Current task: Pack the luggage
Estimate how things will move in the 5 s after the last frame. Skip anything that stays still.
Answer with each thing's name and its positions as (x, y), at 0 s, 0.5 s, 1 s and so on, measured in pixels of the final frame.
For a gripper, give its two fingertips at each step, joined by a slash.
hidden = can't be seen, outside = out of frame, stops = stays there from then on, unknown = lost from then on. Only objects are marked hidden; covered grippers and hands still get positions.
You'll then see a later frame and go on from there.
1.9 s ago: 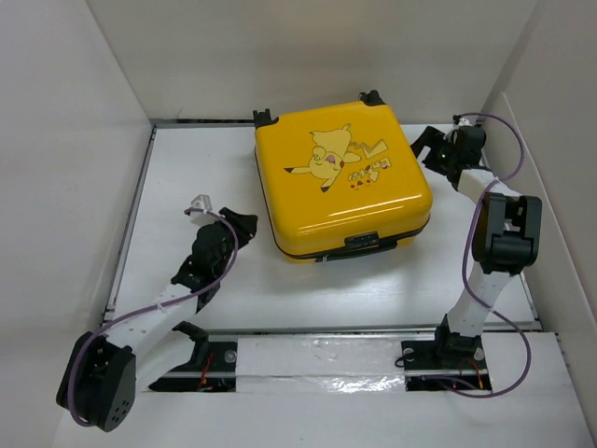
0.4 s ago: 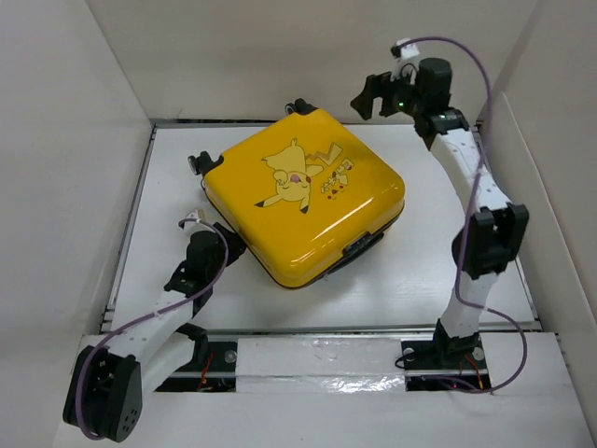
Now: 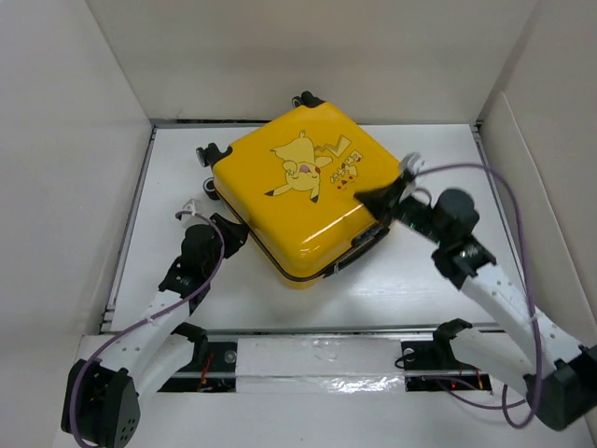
robot's left gripper: (240, 230)/(245, 226) (235, 230)/(241, 226) (245, 238)/(245, 238) (258, 252)/(258, 252) (277, 263)/(277, 263) (275, 266)/(287, 264) (209, 187)/(225, 170) (209, 158)/(223, 139) (219, 153)/(232, 136) (227, 146)/(232, 136) (200, 184)/(202, 174)
robot's right gripper: (357, 190)/(357, 190) (340, 265)/(347, 256) (330, 271)/(338, 260) (330, 260)/(331, 260) (320, 277)/(320, 277) (305, 279)/(305, 279) (301, 283)/(301, 283) (300, 286)/(300, 286) (302, 288)/(302, 288) (302, 288)/(302, 288) (328, 294)/(328, 294)

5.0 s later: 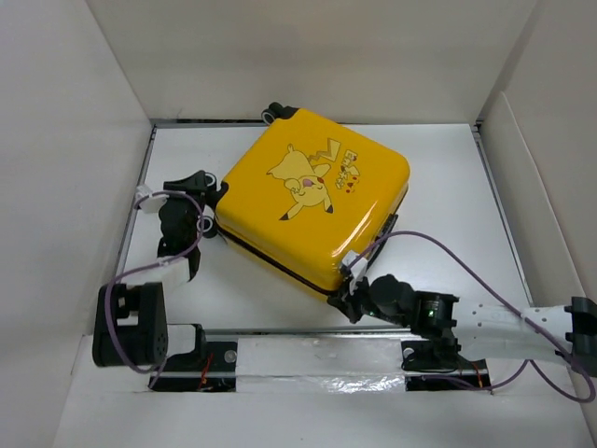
yellow Pikachu suitcase: (311, 201) (306, 196) (305, 195) (360, 185) (374, 184) (379, 187) (382, 191) stops
robot's left gripper: (200, 184)/(202, 174) (200, 218)/(204, 208) (202, 218)/(207, 209) (282, 215)/(292, 208) (296, 220)/(306, 215) (319, 226)/(331, 224) (276, 209)/(300, 205) (239, 158)/(262, 159) (256, 153)/(281, 168) (266, 144)/(288, 160) (274, 159)/(288, 168)
robot's right gripper: (328, 294)/(328, 294) (308, 275)/(308, 275) (285, 275)/(285, 275) (364, 249)/(364, 249) (315, 263)/(315, 263) (331, 274)/(331, 274) (332, 281)/(332, 281) stops

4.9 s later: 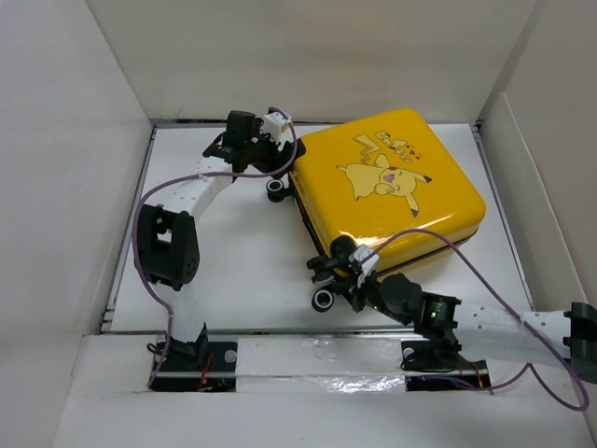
yellow Pikachu suitcase: (382, 192) (383, 192) (382, 185) (380, 179) (379, 178) (379, 178) (379, 178) (379, 178) (381, 177) (367, 172) (353, 168)
robot's left gripper: (273, 157)/(288, 168) (272, 159)/(288, 166) (270, 182)/(289, 184) (290, 205)/(308, 208) (252, 187)/(275, 184) (261, 177)/(284, 178) (260, 171)/(284, 175) (275, 167)/(287, 172) (279, 166)/(291, 171) (273, 174)/(284, 177) (263, 190)/(274, 191)
robot's right gripper: (331, 284)/(331, 284) (332, 282)/(332, 282) (366, 277)/(366, 277) (371, 267)/(371, 267) (369, 267)/(369, 267) (369, 267)/(369, 267) (369, 267)/(369, 267) (370, 267)/(370, 267) (371, 265)/(371, 265) (370, 265)/(370, 265) (380, 250)/(380, 250)

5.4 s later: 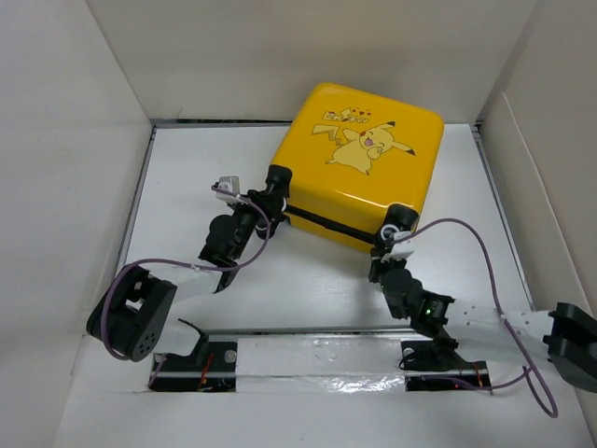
yellow Pikachu suitcase: (356, 170) (336, 166) (332, 168) (363, 182) (374, 192) stops
robot's left gripper: (272, 192)/(282, 192) (268, 210)/(278, 210) (303, 228)/(313, 228) (318, 242)/(327, 244) (311, 250)/(321, 253) (311, 249)/(322, 253) (303, 235)/(313, 237) (301, 234)/(310, 235) stops
robot's right gripper: (370, 249)/(370, 249) (347, 234)/(347, 234) (363, 228)/(363, 228) (338, 255)/(338, 255) (330, 259)/(330, 259) (322, 263)/(322, 263) (296, 253)/(296, 253) (288, 280)/(302, 256) (284, 264)/(306, 240) (279, 251)/(300, 230) (285, 246)/(301, 232)

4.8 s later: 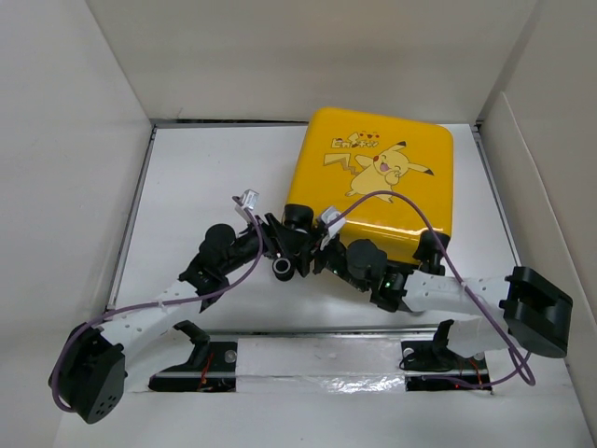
yellow Pikachu suitcase: (371, 190) (371, 190) (372, 189) (372, 188) (374, 187) (377, 189) (387, 194) (396, 197) stops
robot's left gripper: (300, 236)/(310, 237) (275, 232)/(280, 232) (285, 262)/(294, 264) (286, 243)/(294, 245) (295, 240)/(295, 240) (273, 230)/(273, 230) (279, 223)/(279, 223) (297, 258)/(305, 264) (314, 255)/(322, 263) (325, 260)/(325, 260) (314, 243)/(314, 243)
robot's right gripper: (286, 247)/(303, 231) (285, 245)/(300, 231) (285, 245)/(300, 230) (288, 241)/(303, 227) (289, 240)/(304, 226) (297, 246)/(311, 231) (321, 264)/(333, 247) (347, 271)/(359, 254) stops

